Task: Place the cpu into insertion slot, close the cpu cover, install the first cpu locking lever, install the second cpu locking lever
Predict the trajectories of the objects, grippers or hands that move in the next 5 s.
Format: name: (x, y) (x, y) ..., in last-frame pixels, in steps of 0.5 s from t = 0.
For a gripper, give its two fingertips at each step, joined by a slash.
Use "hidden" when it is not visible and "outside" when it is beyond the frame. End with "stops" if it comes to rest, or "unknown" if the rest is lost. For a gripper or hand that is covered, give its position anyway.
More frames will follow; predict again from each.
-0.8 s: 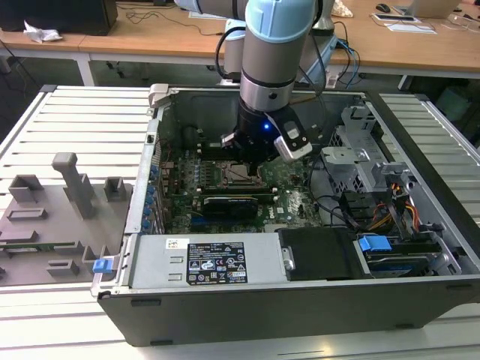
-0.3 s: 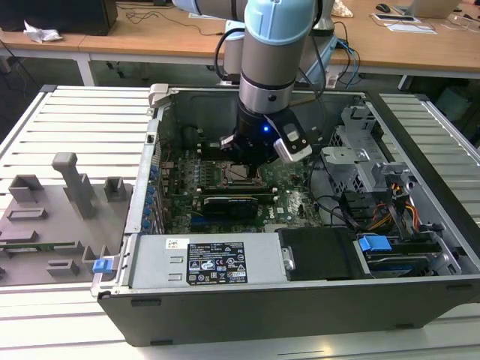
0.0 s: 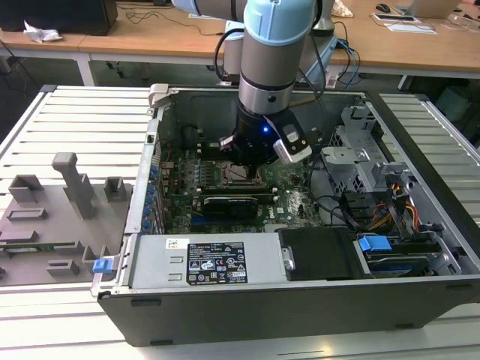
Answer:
gripper: (251, 177)/(251, 177) (244, 179)/(243, 179) (238, 181)/(238, 181) (233, 182)/(232, 182) (227, 182)/(227, 182) (227, 185)/(226, 186) (226, 185)/(225, 185) (223, 185)/(223, 185) (222, 186)/(222, 186) stops

